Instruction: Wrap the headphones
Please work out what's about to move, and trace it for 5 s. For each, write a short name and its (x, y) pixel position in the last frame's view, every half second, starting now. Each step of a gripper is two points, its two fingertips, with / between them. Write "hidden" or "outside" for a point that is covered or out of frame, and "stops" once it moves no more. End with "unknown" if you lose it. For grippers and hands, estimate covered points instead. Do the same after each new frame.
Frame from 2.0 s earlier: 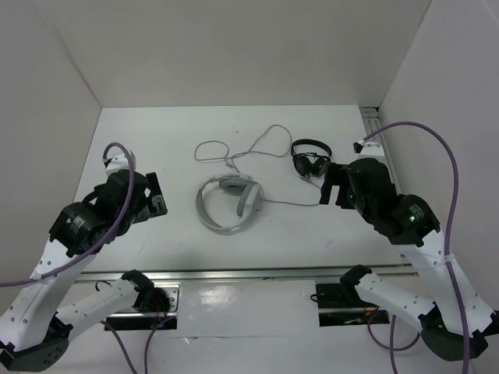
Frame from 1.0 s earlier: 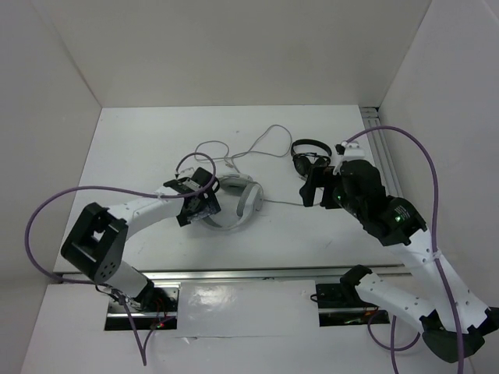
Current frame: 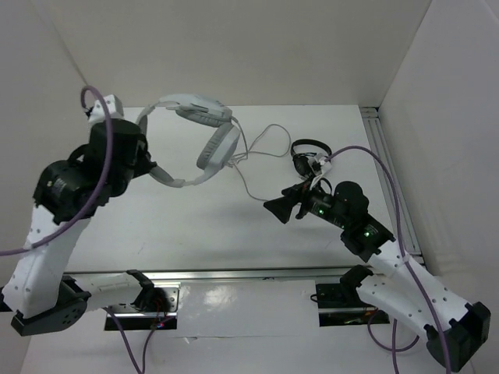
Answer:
white headphones with grey cable: (189, 140) (181, 141) (180, 137) (178, 135) (186, 146) (244, 206) (246, 230) (251, 216) (255, 197) (257, 203) (256, 204)
robot's left gripper: (147, 154)/(148, 154) (140, 153)/(141, 153) (135, 147)/(135, 147) (129, 143)/(130, 143) (136, 147)/(136, 147) (218, 180)/(218, 181) (227, 199)/(227, 199) (222, 183)/(222, 183) (224, 177)/(224, 178) stops
robot's right gripper: (264, 202)/(281, 191) (226, 203)/(239, 185) (210, 188)/(218, 178) (219, 182)/(219, 182) (256, 199)/(256, 199) (281, 176)/(281, 176) (298, 156)/(298, 156) (282, 152)/(282, 152) (276, 143)/(276, 143) (284, 142)/(284, 142) (278, 148)/(278, 148)

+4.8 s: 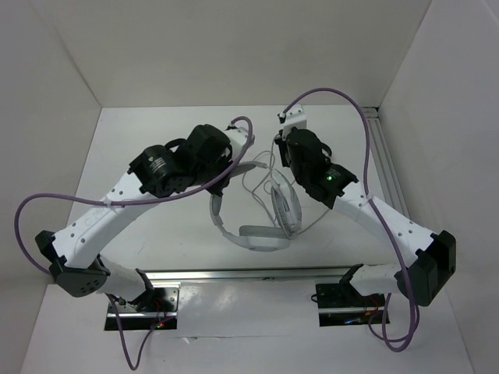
white headphones with grey cable: (257, 206) (253, 200) (235, 121) (179, 90) (178, 114) (203, 166) (227, 199) (249, 210) (249, 207) (241, 163) (205, 104)
robot's left gripper: (227, 182)/(228, 182) (221, 173)/(221, 173) (193, 117)/(194, 117) (143, 101)/(144, 101) (142, 125)/(143, 125) (172, 158)/(173, 159) (195, 191)/(195, 191) (215, 196)/(216, 196) (212, 188)/(213, 189) (202, 165)/(202, 165) (156, 107)/(157, 107)
robot's right gripper: (287, 143)/(287, 143) (248, 167)/(252, 163) (211, 174)/(214, 172) (209, 205)/(209, 205) (211, 220)/(211, 220) (223, 191)/(223, 191) (262, 169)/(262, 169) (258, 142)/(262, 139) (251, 147)/(253, 145) (209, 171)/(214, 166) (207, 207)/(208, 205)

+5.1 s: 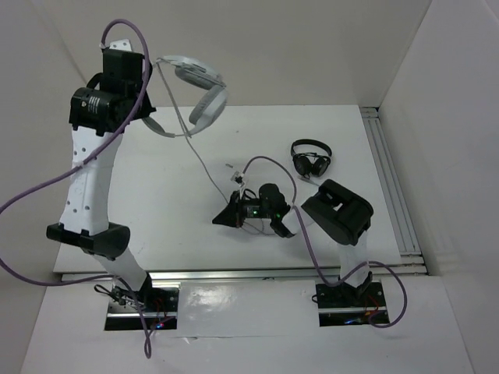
white headphones with grey cable: (185, 97) (191, 142) (218, 197) (244, 210) (242, 205) (250, 194) (252, 192) (246, 170) (203, 118) (191, 131) (192, 155)
robot's left gripper: (142, 107)/(143, 107) (153, 147)/(154, 147) (185, 190)/(185, 190) (217, 195)/(218, 195) (203, 182)/(203, 182) (210, 181)/(211, 181) (212, 178)/(213, 178) (200, 156)/(200, 157) (158, 112)/(158, 112) (152, 140)/(153, 139) (159, 171)/(160, 171)
robot's right gripper: (211, 220)/(211, 220) (218, 221)/(218, 221) (248, 167)/(248, 167) (261, 138)/(262, 138) (230, 151)/(230, 151) (262, 125)/(262, 125) (258, 135)/(258, 135) (226, 167)/(227, 166) (231, 204)/(231, 204) (216, 230)/(216, 230) (208, 231)/(208, 231)

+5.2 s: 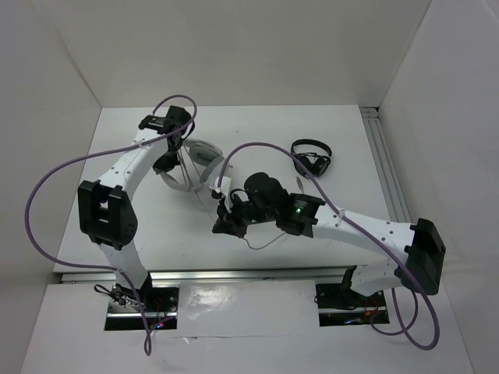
white headphones with grey cable: (193, 165) (213, 180) (232, 196) (236, 203) (231, 200) (232, 195) (212, 150) (203, 137) (212, 178) (227, 206) (238, 208)
robot's left gripper: (159, 172)/(159, 172) (178, 197)/(179, 197) (191, 197)/(191, 197) (198, 196)/(198, 197) (185, 189)/(185, 189) (191, 179)/(192, 179) (178, 144)/(179, 144) (156, 120)/(157, 120) (172, 171)/(173, 171) (193, 202)/(194, 202) (205, 194)/(205, 194)
robot's right gripper: (212, 230)/(212, 230) (243, 181)/(243, 181) (243, 164)/(244, 164) (241, 159)/(241, 159) (225, 164)/(225, 164) (213, 179)/(214, 176) (210, 190)/(211, 188) (211, 232)/(211, 232) (211, 233)/(211, 233) (257, 182)/(257, 182) (260, 167)/(261, 166)

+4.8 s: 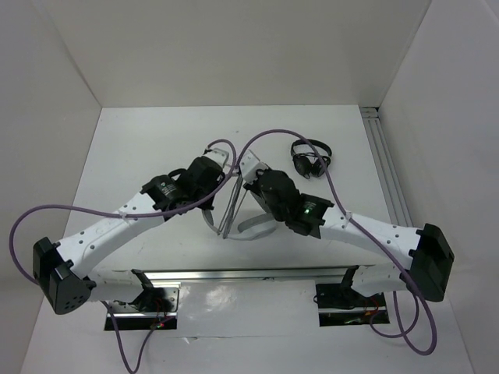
white headphones with grey cable: (239, 206) (235, 210) (231, 205) (232, 188) (238, 183) (242, 181) (240, 191) (233, 204) (230, 223) (235, 232) (255, 239)
robot's left gripper: (209, 198)/(209, 198) (201, 193)/(201, 194) (195, 185)/(195, 185) (192, 170)/(192, 170) (195, 165)/(196, 165) (203, 164)/(203, 165) (201, 174)/(202, 174) (193, 188)/(194, 188) (193, 216)/(193, 216) (201, 225)/(202, 225) (222, 230)/(223, 230)
robot's right gripper: (262, 169)/(263, 169) (252, 167)/(253, 166) (230, 173)/(233, 168) (230, 172)/(233, 168) (237, 168)/(242, 158) (243, 176)/(246, 166) (268, 164)/(286, 158) (294, 165)/(315, 164) (296, 158)/(321, 158) (287, 164)/(315, 162) (300, 154)/(331, 154)

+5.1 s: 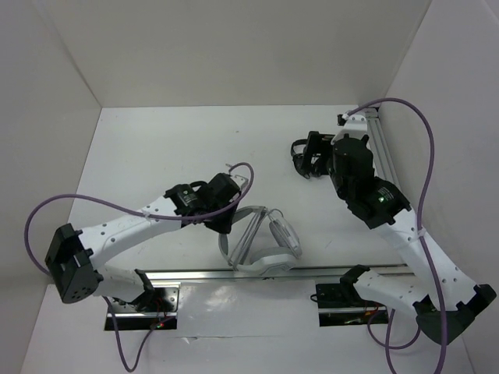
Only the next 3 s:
white headphones with grey cable: (260, 241) (287, 229) (301, 216) (310, 214) stops
robot's left gripper: (229, 229)/(229, 229) (259, 217)/(259, 217) (271, 207)/(271, 207) (278, 208)/(284, 210) (253, 204)/(276, 208) (185, 185)/(214, 185) unknown
robot's right gripper: (306, 149)/(337, 150) (309, 149)/(341, 150) (305, 151)/(337, 151) (300, 154)/(331, 153) (303, 152)/(334, 151) (322, 168)/(353, 165) unknown

